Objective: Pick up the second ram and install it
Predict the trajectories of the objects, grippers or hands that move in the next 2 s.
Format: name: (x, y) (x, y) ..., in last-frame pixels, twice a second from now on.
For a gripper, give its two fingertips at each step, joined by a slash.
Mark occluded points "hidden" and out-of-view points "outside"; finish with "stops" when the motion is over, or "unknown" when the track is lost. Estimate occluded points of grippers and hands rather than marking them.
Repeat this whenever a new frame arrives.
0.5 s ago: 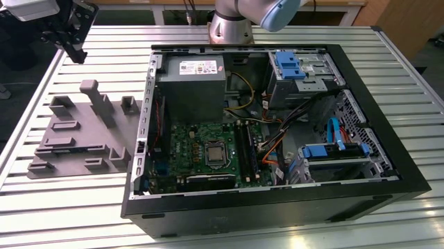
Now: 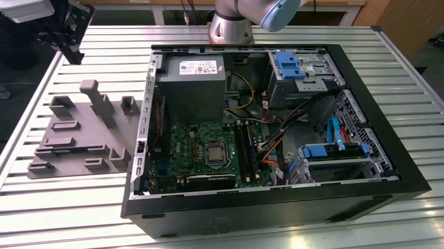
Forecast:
gripper: (81, 74)/(80, 74) (76, 74)/(76, 74) (71, 76)/(71, 76) (66, 78)/(66, 78) (61, 82)/(61, 82)

